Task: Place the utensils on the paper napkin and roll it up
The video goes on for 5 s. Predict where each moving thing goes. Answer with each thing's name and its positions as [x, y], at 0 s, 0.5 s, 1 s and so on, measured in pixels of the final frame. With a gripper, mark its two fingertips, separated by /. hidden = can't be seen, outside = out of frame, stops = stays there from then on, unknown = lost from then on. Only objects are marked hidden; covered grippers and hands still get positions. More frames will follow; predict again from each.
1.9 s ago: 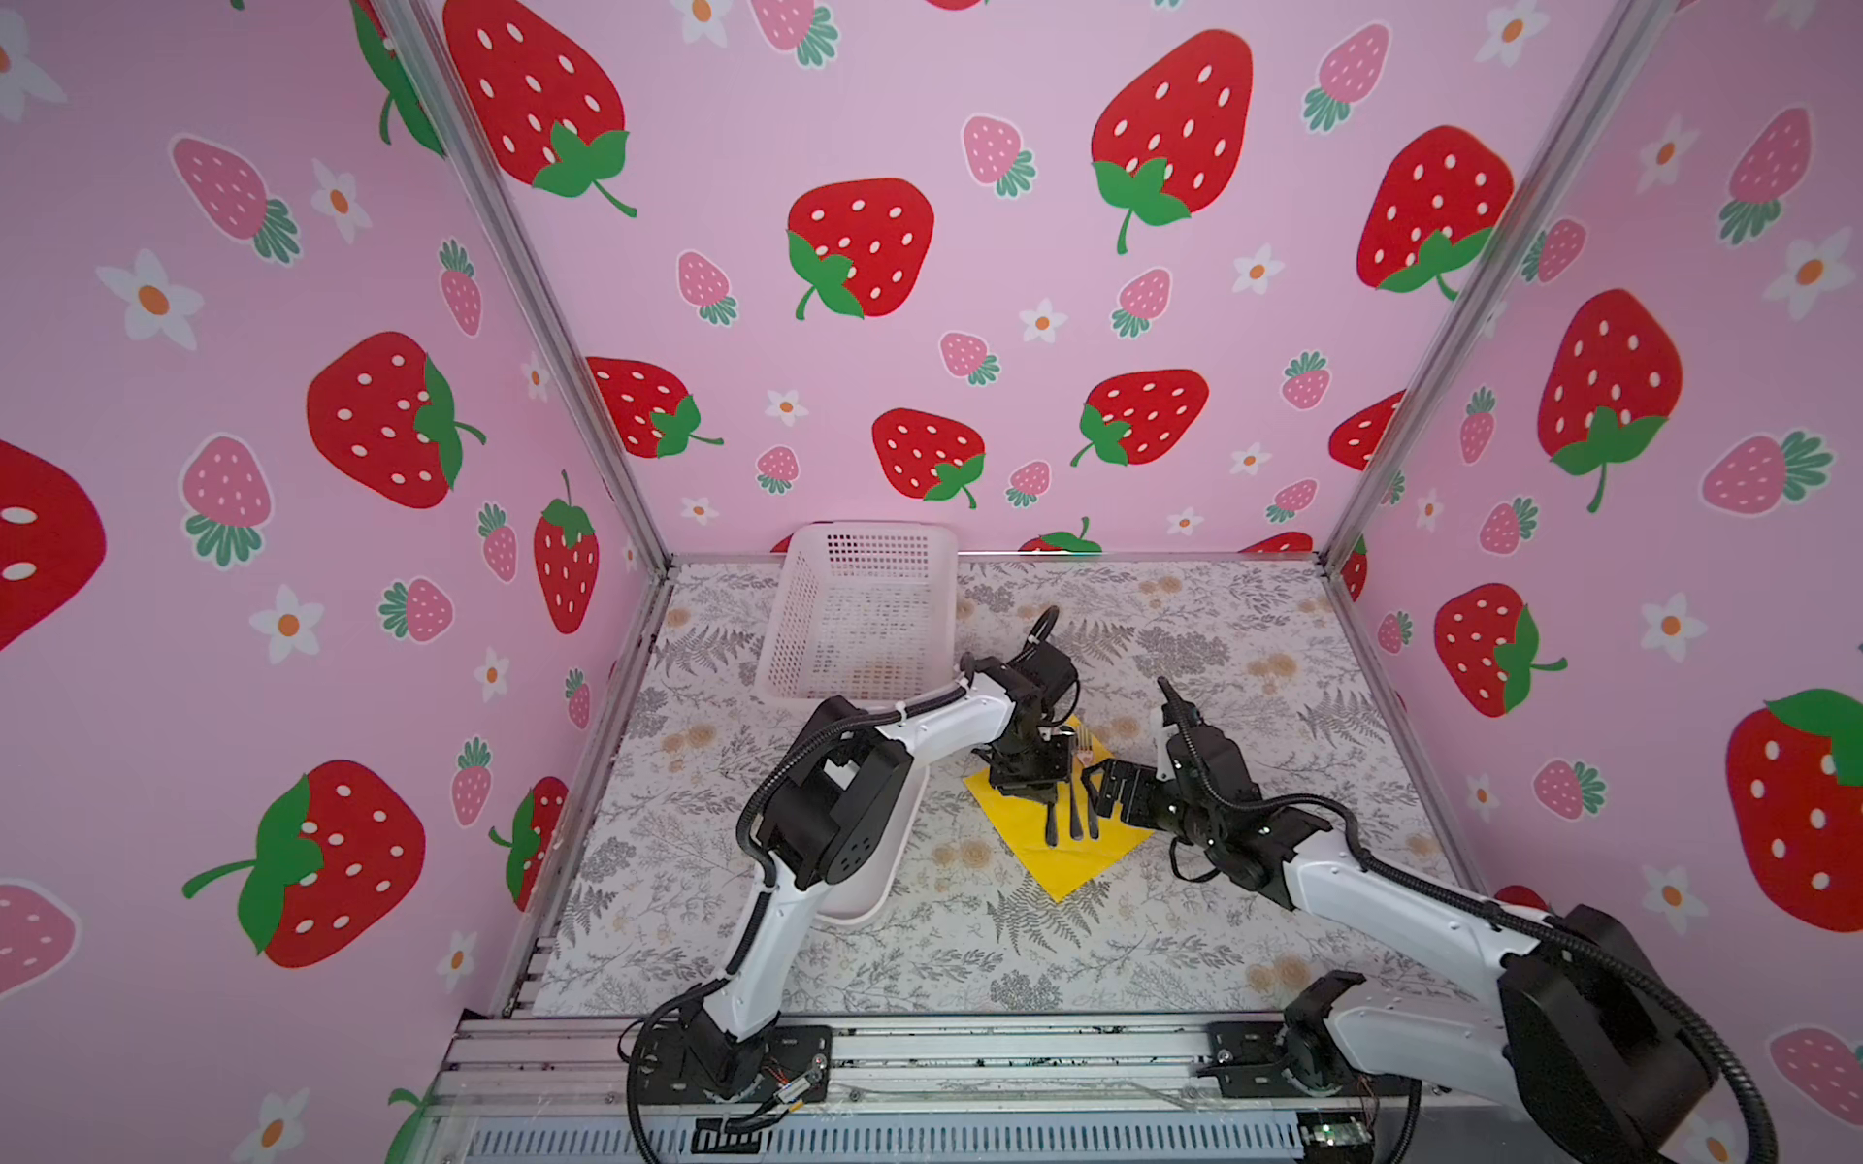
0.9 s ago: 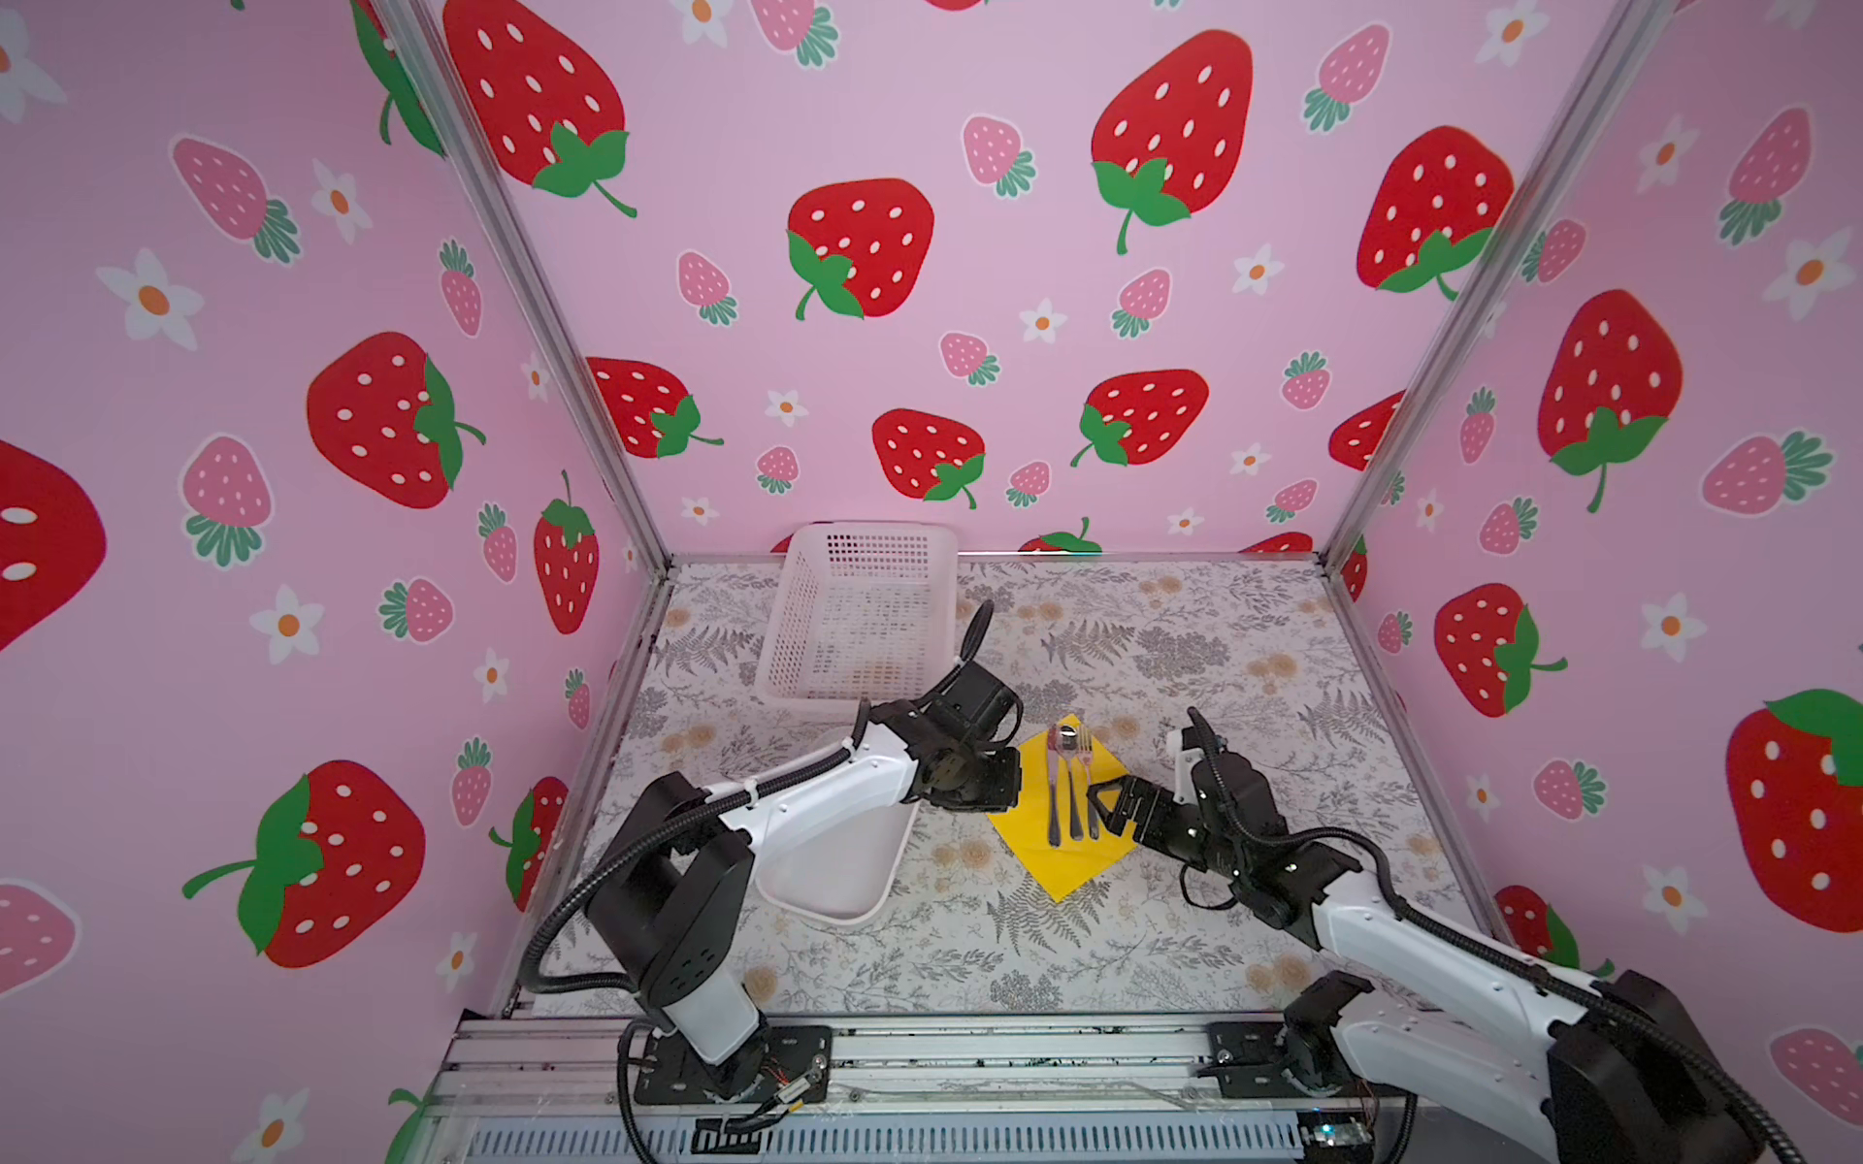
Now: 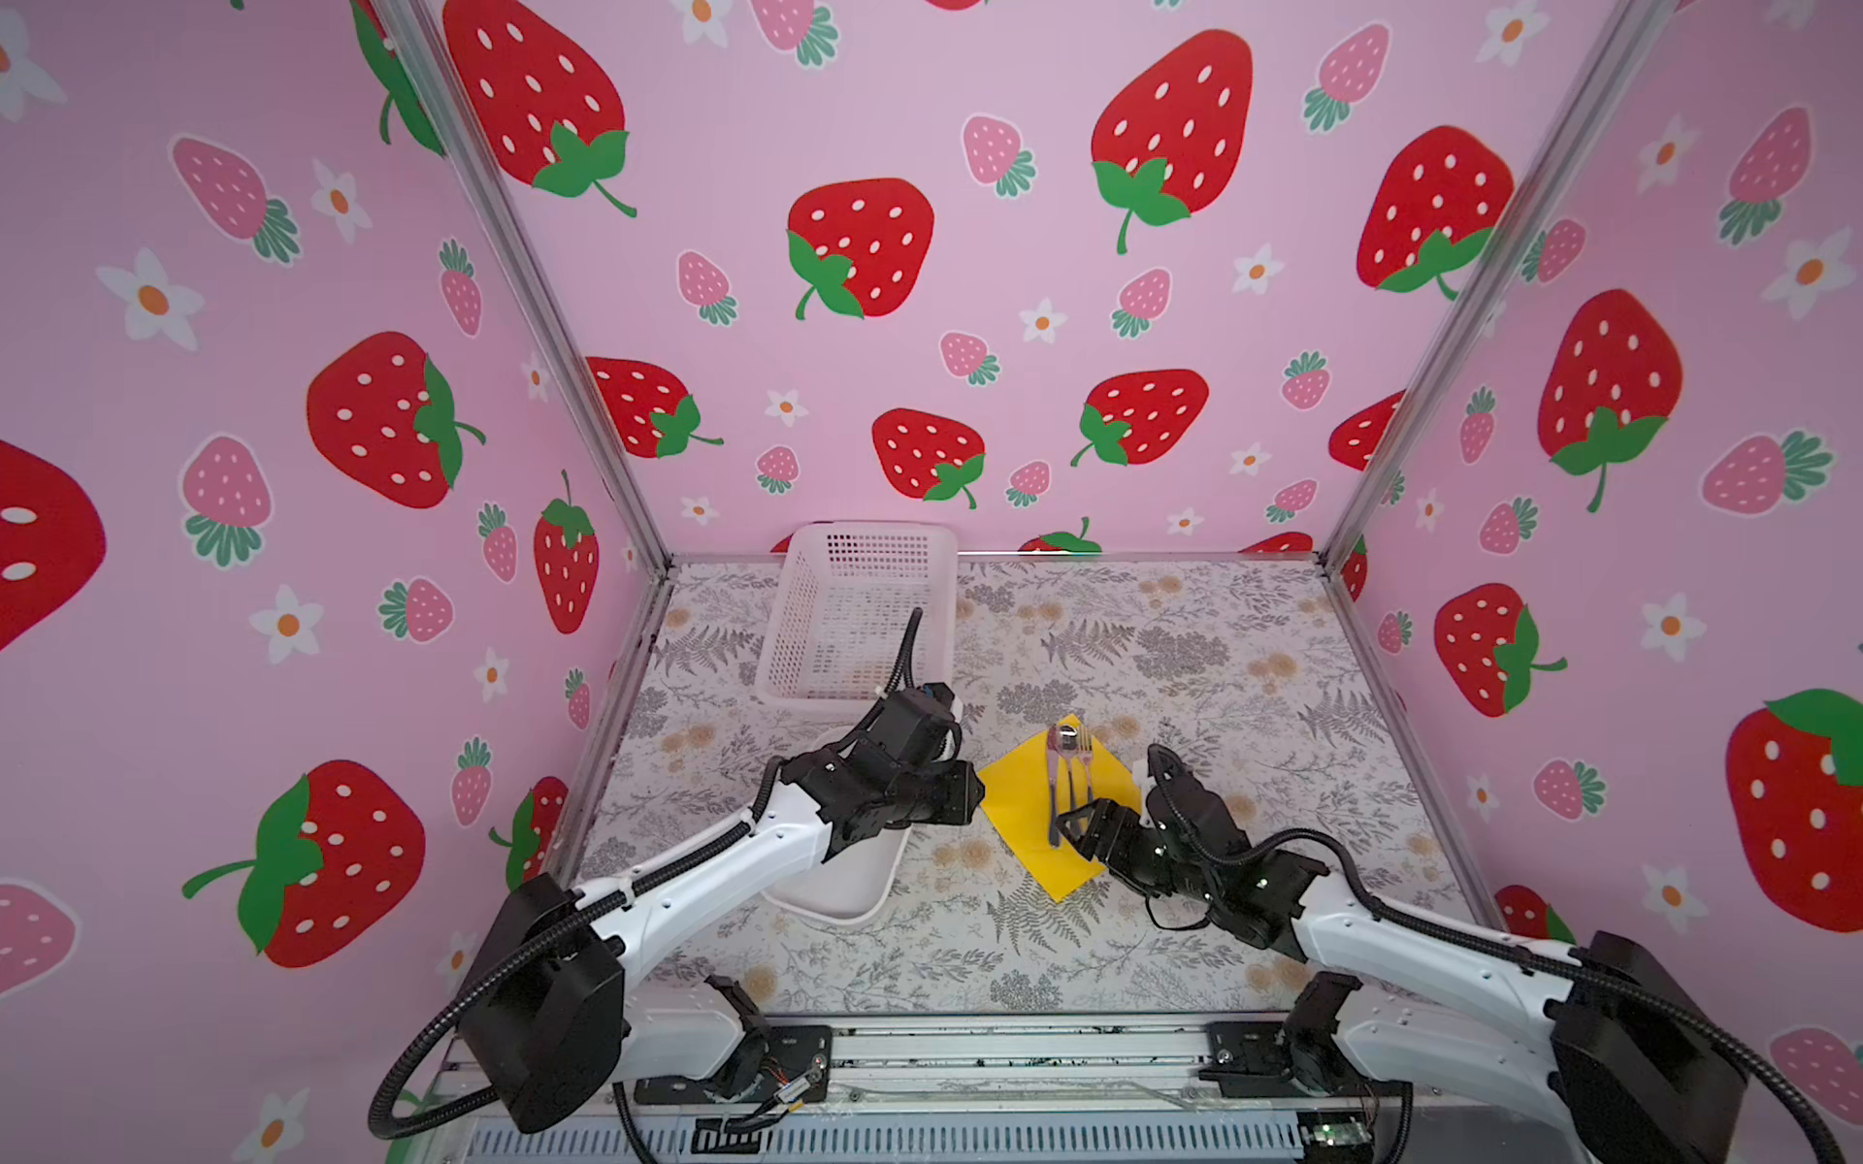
robot's left gripper: [963, 791]/[982, 792] [963, 811]/[984, 812] [967, 815]/[990, 815] [972, 826]/[994, 826] [984, 828]/[1005, 828] [1007, 839]/[1018, 839] [1039, 846]/[1047, 846] [1046, 837]/[1053, 837] [1048, 836]/[1056, 836] [1048, 820]/[1057, 820] [1028, 841]/[1036, 841]
robot's right gripper: [1056, 820]/[1088, 848] [1046, 859]/[1068, 890] [1053, 873]/[1073, 908] [1049, 859]/[1066, 896] [1061, 827]/[1072, 864] [1073, 803]/[1083, 839] [1079, 799]/[1089, 836] [1096, 813]/[1106, 835] [1073, 819]/[1079, 826] [1075, 838]/[1080, 842] [1082, 840]/[1087, 844]

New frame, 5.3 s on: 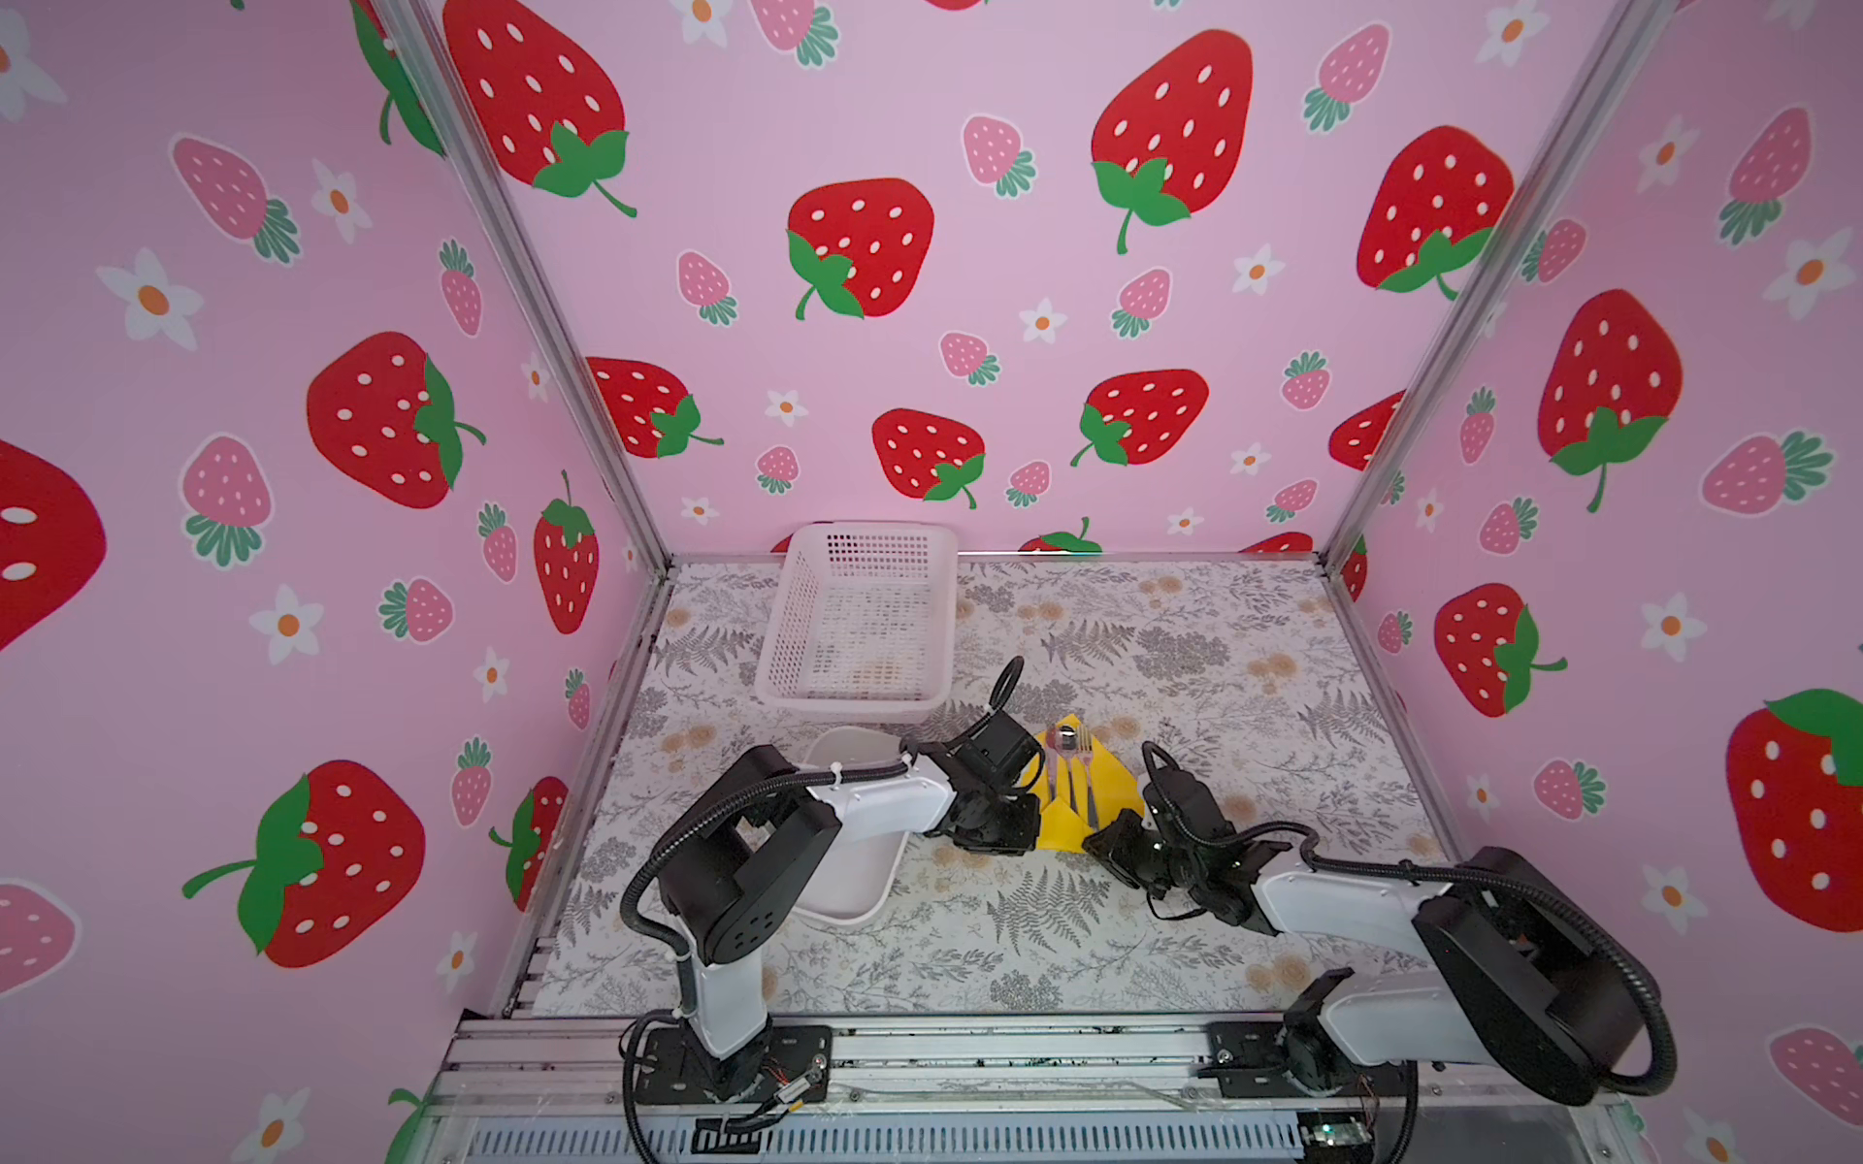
robot's left gripper: [1022, 844]/[1030, 844] [1038, 828]/[1049, 829] [1057, 837]/[1066, 837] [1064, 832]/[1072, 832] [1098, 837]/[1098, 837] stops
robot's right gripper: [1082, 839]/[1087, 844] [1086, 833]/[1091, 838] [1096, 836]/[1101, 841] [1104, 842]/[1108, 847] [1103, 842]/[1108, 847] [1103, 841]/[1108, 847] [1105, 839]/[1112, 845] [1141, 806]/[1154, 824] [1155, 801]/[1172, 824] [1137, 802]/[1151, 823] [1126, 818]/[1138, 840]

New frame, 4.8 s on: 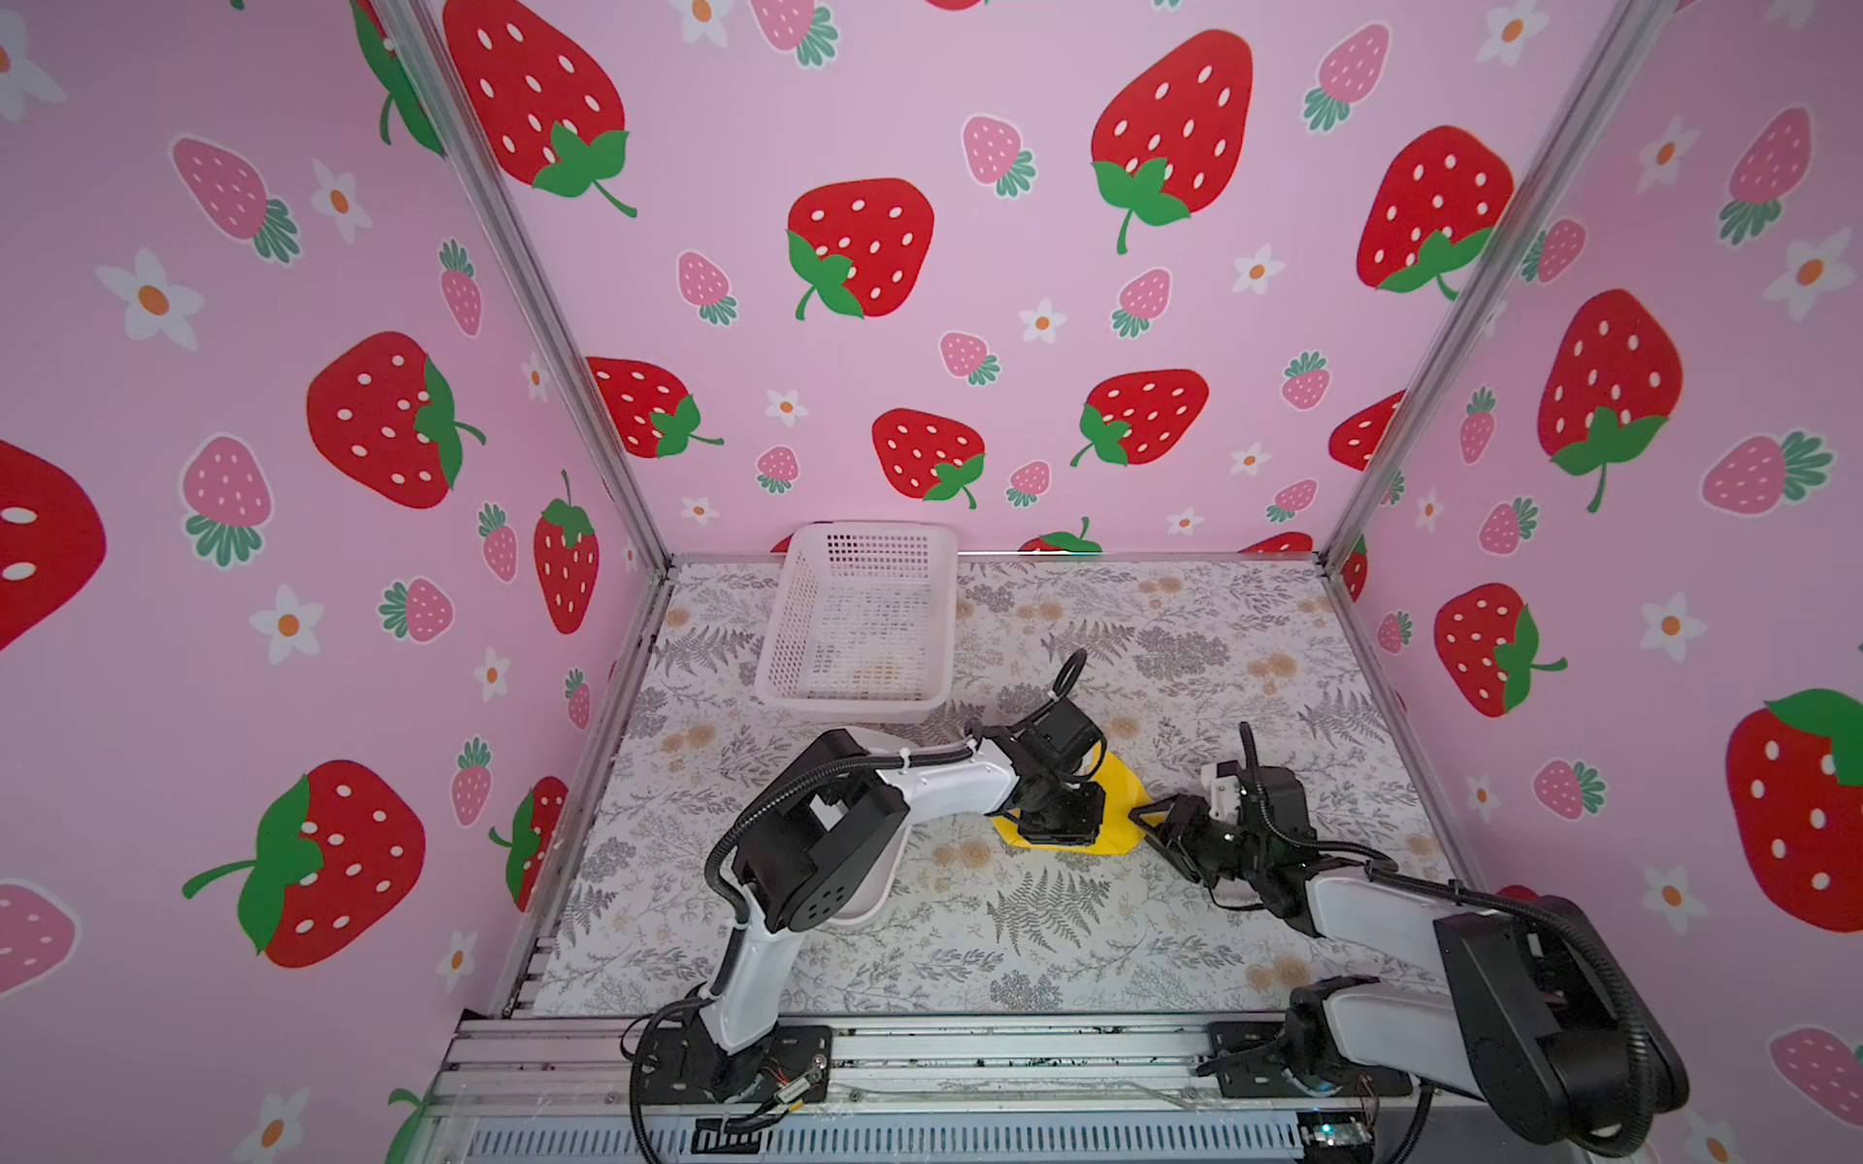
robot's right gripper: [1131, 812]/[1144, 834] [1118, 821]/[1129, 844] [1130, 824]/[1142, 850] [1113, 794]/[1124, 822] [1110, 755]/[1125, 781] [1113, 784]/[1130, 801] [1115, 806]/[1129, 825] [1118, 796]/[1128, 818] [1120, 792]/[1128, 806] [1112, 807]/[1117, 814] [1098, 799]/[1103, 804]

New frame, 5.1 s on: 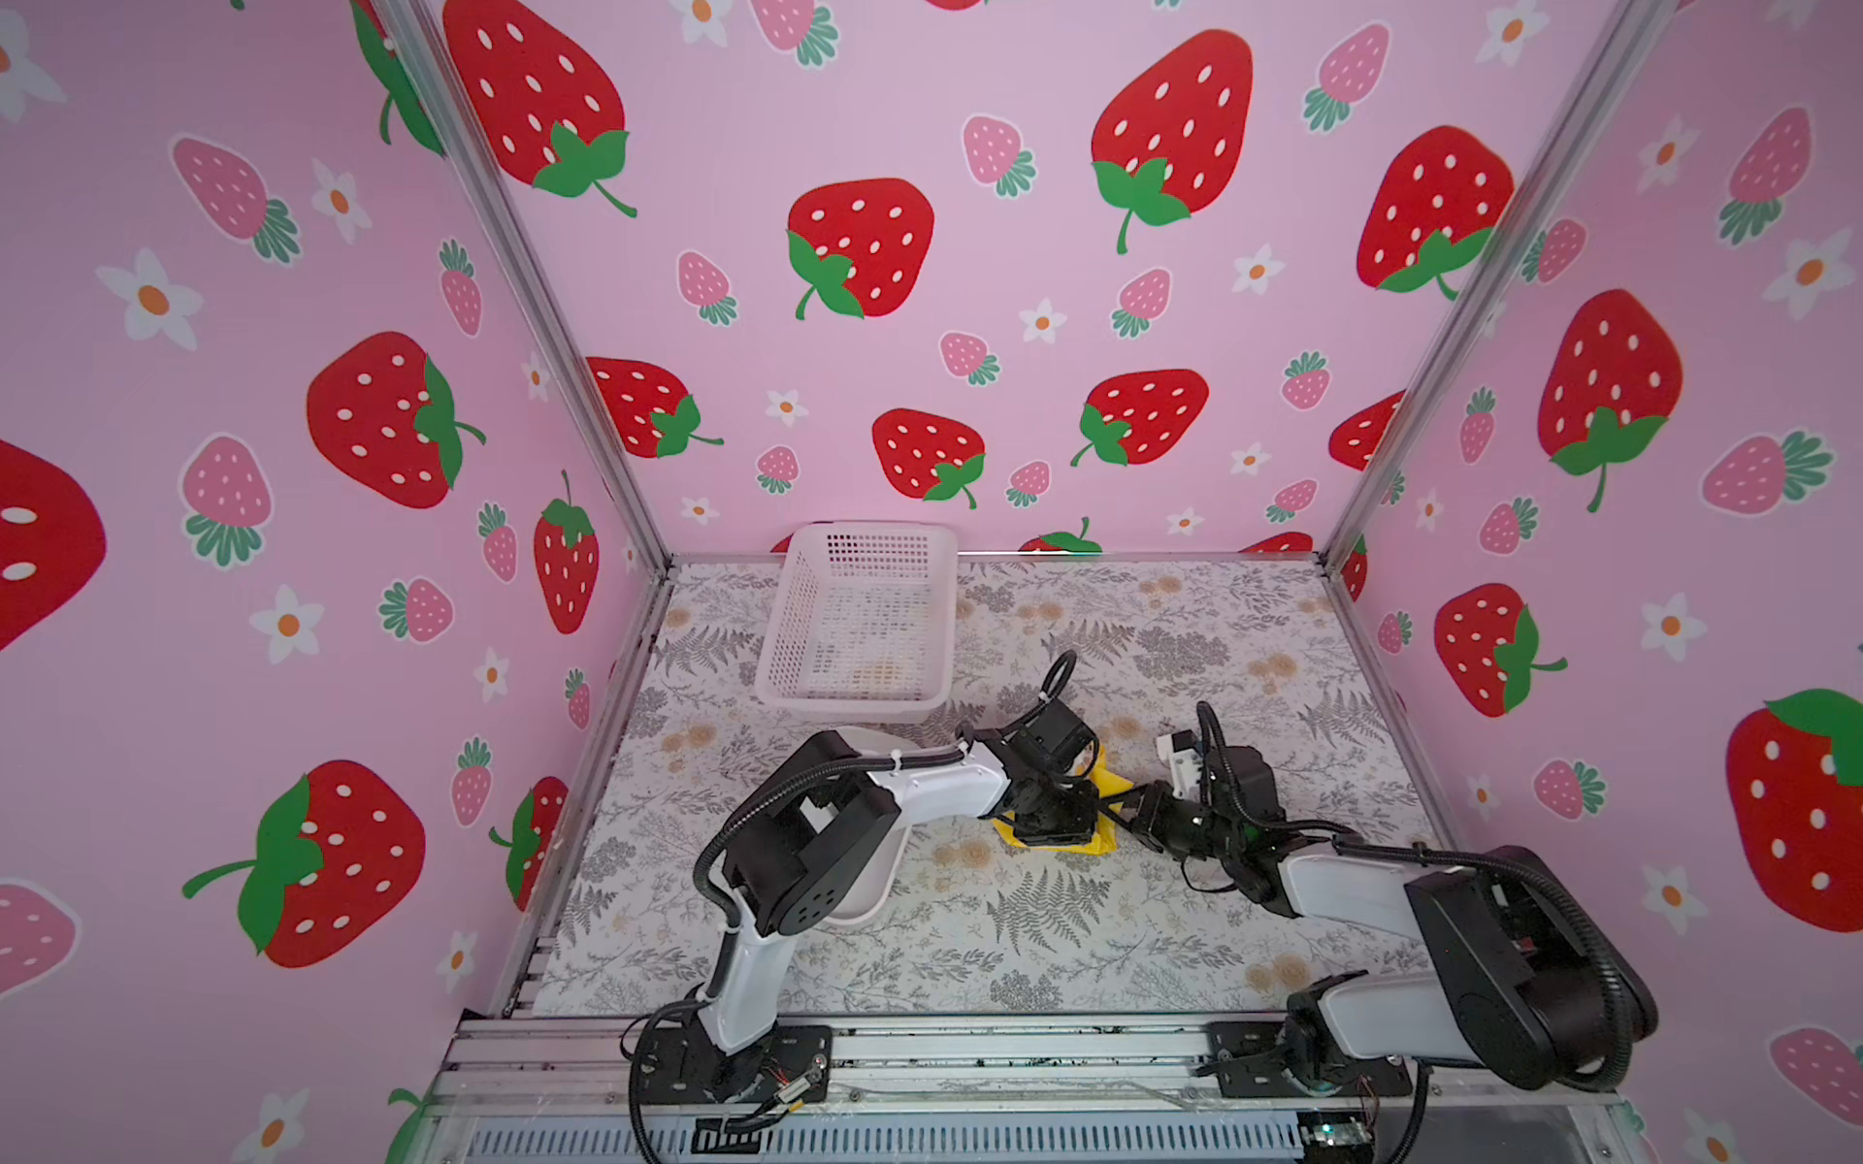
robot's left gripper: [1090, 839]/[1090, 839] [1059, 825]/[1059, 825] [1038, 788]/[1059, 778] [1045, 794]/[1072, 779] [1039, 790]/[1068, 772] [1048, 792]/[1068, 780] [1049, 796]/[1050, 796] [1045, 788]/[1045, 788] [1034, 791]/[1034, 791] [1021, 803]/[1021, 803] [1014, 801]/[1014, 801]
robot's right gripper: [1098, 802]/[1101, 806] [1082, 794]/[1082, 794] [1064, 797]/[1070, 801] [1054, 802]/[1070, 812] [1052, 804]/[1068, 814] [1051, 805]/[1068, 815] [1058, 796]/[1076, 806] [1112, 806]/[1129, 821] [1092, 804]/[1108, 818] [1084, 807]/[1100, 821] [1074, 804]/[1091, 819]

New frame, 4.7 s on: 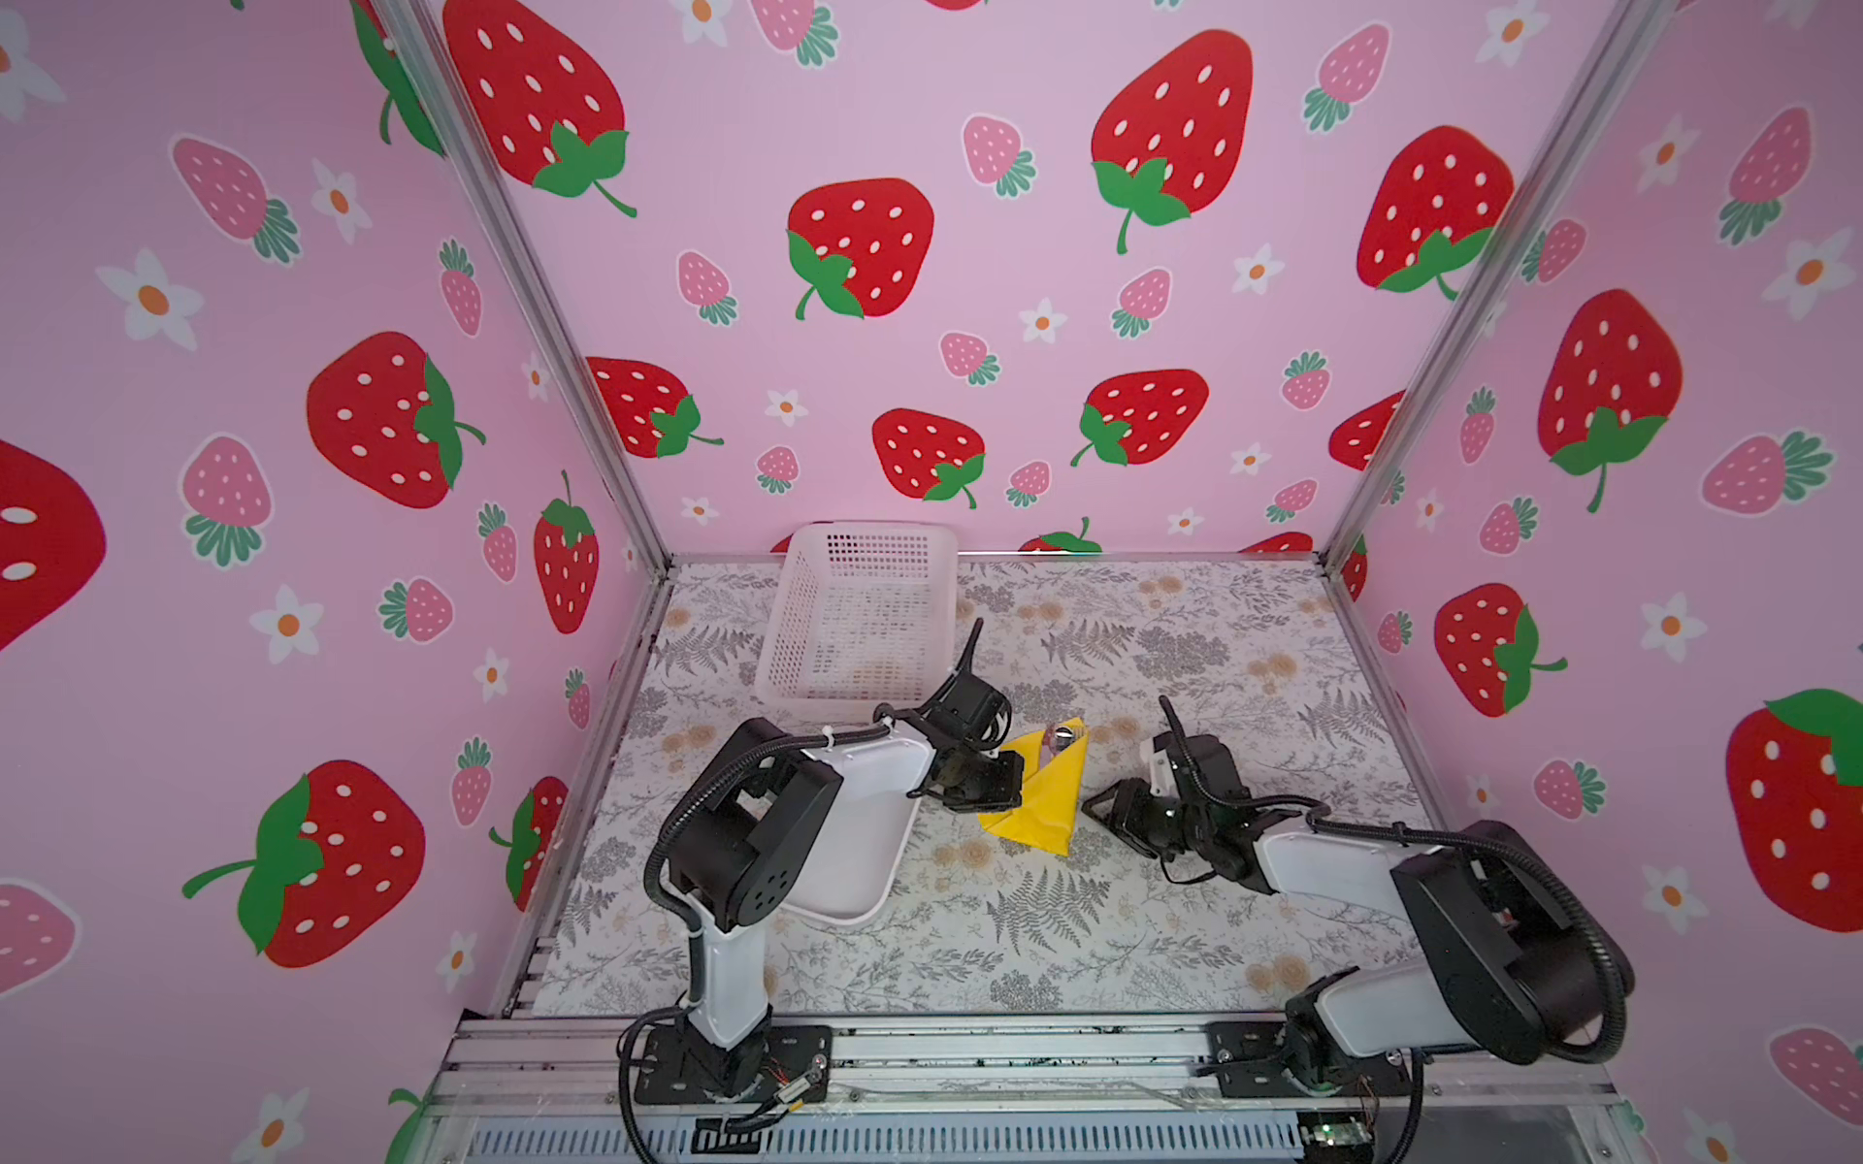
robot's right gripper: [1081, 804]/[1097, 819] [1065, 798]/[1081, 813] [1057, 779]/[1069, 791] [1076, 765]/[1088, 777] [1084, 785]/[1097, 798] [1085, 792]/[1098, 805] [1071, 811]/[1072, 812] [1062, 832]/[1063, 833] [1066, 829]/[1068, 830] [1069, 845]/[1070, 846] [1058, 832]/[1062, 834]

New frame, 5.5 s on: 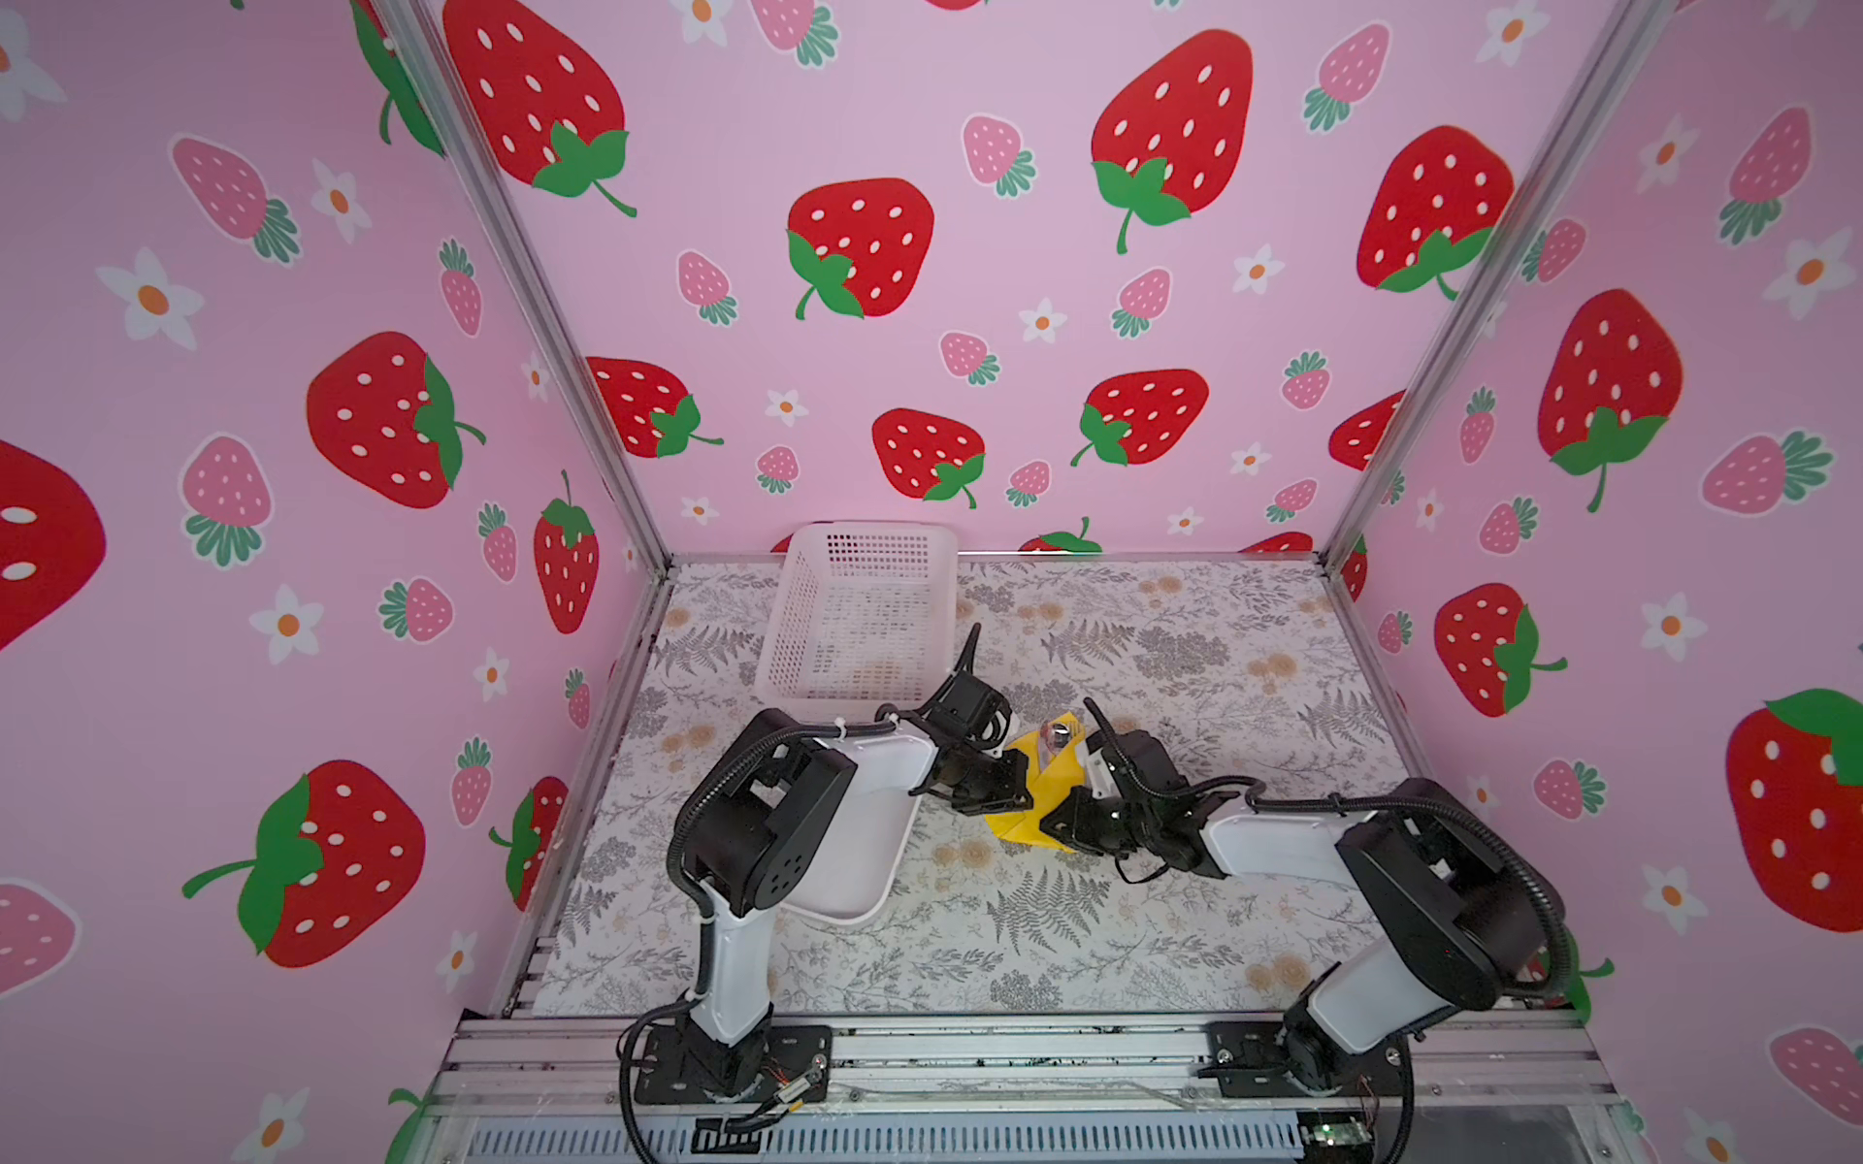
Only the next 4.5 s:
robot's left gripper: [1030, 805]/[1030, 805] [1030, 805]/[1030, 805] [1030, 805]/[1030, 805] [1030, 805]/[1030, 805] [1008, 789]/[1025, 786] [965, 795]/[991, 792] [963, 793]/[988, 790] [979, 787]/[994, 784] [992, 780]/[992, 780] [1017, 773]/[1017, 773]

